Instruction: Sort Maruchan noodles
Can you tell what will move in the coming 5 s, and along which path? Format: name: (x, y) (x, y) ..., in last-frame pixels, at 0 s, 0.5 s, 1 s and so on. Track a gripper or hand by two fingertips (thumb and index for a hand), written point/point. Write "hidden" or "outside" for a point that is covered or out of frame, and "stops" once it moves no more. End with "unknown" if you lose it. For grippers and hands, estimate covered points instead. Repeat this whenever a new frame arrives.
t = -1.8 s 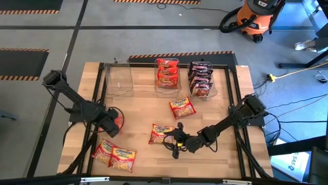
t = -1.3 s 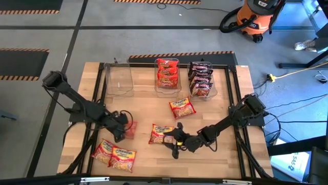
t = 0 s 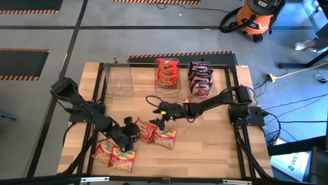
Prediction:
red-orange noodle packet: (145, 131) (146, 130) (146, 129) (146, 128) (146, 128) (146, 128) (146, 127) (145, 125) (146, 109) (160, 77) (166, 79)
robot's left gripper: (140, 132)/(140, 138) (141, 130)/(141, 136) (142, 129)/(142, 135) (143, 131)/(143, 137) (139, 134)/(139, 140) (141, 131)/(141, 136) (141, 130)/(142, 136) (134, 131)/(135, 137) (130, 128)/(130, 134) (131, 118)/(131, 124) (133, 115)/(132, 121)
robot's right gripper: (149, 121)/(153, 112) (146, 125)/(149, 118) (145, 133)/(148, 126) (145, 133)/(147, 126) (145, 133)/(147, 126) (145, 133)/(147, 126) (145, 132)/(147, 126) (145, 129)/(145, 127) (146, 115)/(146, 112) (164, 77)/(164, 74) (170, 83)/(170, 80)

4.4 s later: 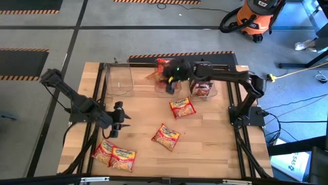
red-orange noodle packet: (158, 77) (166, 78) (166, 82) (167, 85) stops
robot's left gripper: (131, 119)/(130, 125) (132, 116)/(132, 122) (133, 114)/(132, 120) (132, 117)/(131, 122) (133, 117)/(132, 122) (134, 115)/(133, 122) (137, 119)/(137, 125) (147, 133)/(147, 138) (160, 141)/(161, 146) (160, 139)/(161, 144) (161, 137)/(161, 142)
robot's right gripper: (159, 81)/(159, 78) (170, 81)/(170, 78) (170, 86)/(171, 82) (170, 88)/(171, 81) (170, 86)/(172, 79) (171, 91)/(173, 83) (170, 120)/(172, 112) (171, 131)/(173, 124) (169, 134)/(171, 128) (167, 136)/(170, 131) (168, 138)/(170, 134)

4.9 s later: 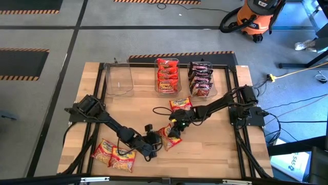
yellow and red noodle packet: (169, 137) (168, 137) (168, 137) (162, 135) (160, 127) (159, 127) (158, 125) (157, 120) (157, 116) (156, 108) (157, 102)
robot's left gripper: (161, 137)/(162, 142) (162, 136)/(163, 141) (160, 138)/(161, 144) (145, 136)/(144, 142) (146, 118)/(147, 124) (148, 118)/(148, 125) (153, 120)/(153, 128) (153, 122)/(153, 127) (150, 119)/(150, 122) (153, 109)/(153, 112) (154, 102)/(154, 106)
robot's right gripper: (168, 138)/(170, 133) (164, 137)/(167, 133) (165, 135)/(165, 134) (160, 134)/(160, 133) (157, 127)/(157, 126) (156, 126)/(155, 125) (154, 126)/(154, 124) (153, 124)/(153, 122) (174, 122)/(174, 112) (169, 118)/(169, 109) (157, 108)/(159, 99)

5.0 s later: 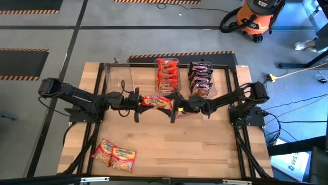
yellow and red noodle packet: (157, 102) (155, 101) (154, 103) (154, 106) (154, 108) (155, 108) (154, 108) (147, 100) (131, 84) (120, 70) (118, 68)
robot's left gripper: (154, 102)/(154, 106) (154, 101)/(154, 105) (154, 103)/(154, 109) (145, 93)/(145, 102) (154, 98)/(155, 106) (156, 103)/(156, 111) (157, 105)/(157, 112) (153, 106)/(152, 108) (135, 88)/(135, 90) (121, 70)/(121, 71) (118, 69)/(119, 70)
robot's right gripper: (157, 108)/(159, 99) (155, 107)/(155, 102) (155, 109)/(155, 105) (157, 110)/(158, 108) (158, 113)/(158, 110) (158, 112)/(159, 109) (157, 112)/(157, 109) (154, 112)/(155, 104) (153, 112)/(154, 102) (152, 116)/(153, 107) (153, 119)/(152, 109)

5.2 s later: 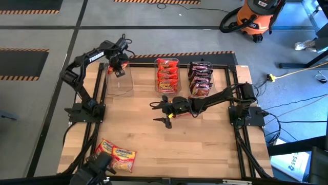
yellow and red noodle packet: (117, 68) (124, 69) (128, 69) (129, 68) (128, 67) stops
yellow and red noodle packet: (182, 108) (182, 108) (182, 108) (182, 108) (182, 108) (182, 108) (182, 108) (182, 108) (182, 108) (180, 110) (170, 121)
clear plastic bin: (119, 79) (122, 78) (125, 78) stops
human hand: outside outside (100, 175)/(94, 163) (102, 173)/(96, 162) (103, 171)/(98, 158) (103, 170)/(97, 157) (102, 171)/(96, 159) outside outside outside outside
robot's left gripper: (117, 70)/(118, 71) (125, 71)/(125, 73) (129, 71)/(129, 72) (130, 70)/(130, 72) (128, 66)/(128, 70) (128, 61)/(129, 65) (128, 60)/(129, 63) (141, 62)/(142, 66) (152, 93)/(151, 97) (155, 115)/(154, 119) (159, 123)/(159, 127)
robot's right gripper: (153, 119)/(152, 110) (154, 120)/(153, 111) (154, 122)/(153, 112) (154, 123)/(153, 114) (154, 123)/(152, 113) (153, 123)/(152, 114) (154, 124)/(152, 114) (154, 124)/(152, 115) (171, 121)/(172, 113) (183, 111)/(185, 108) (170, 126)/(171, 125)

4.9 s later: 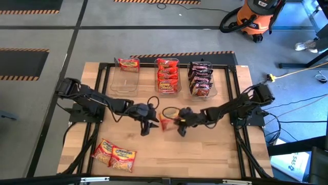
yellow and red noodle packet: (171, 120) (169, 123) (168, 125) (167, 125) (166, 125) (166, 126) (166, 126) (165, 125) (160, 121) (143, 91) (129, 65)
robot's left gripper: (159, 122)/(159, 127) (163, 117)/(163, 122) (169, 115)/(169, 122) (167, 114)/(168, 120) (164, 117)/(166, 122) (164, 125)/(165, 128) (166, 124)/(167, 127) (167, 125)/(167, 126) (164, 123)/(164, 123) (142, 93)/(142, 93) (125, 65)/(125, 65)
robot's right gripper: (174, 122)/(175, 120) (171, 130)/(171, 128) (170, 143)/(170, 135) (170, 141)/(171, 134) (169, 141)/(169, 134) (169, 139)/(170, 132) (169, 139)/(170, 132) (171, 139)/(171, 132) (179, 139)/(179, 132) (185, 133)/(186, 126) (183, 131)/(185, 125)

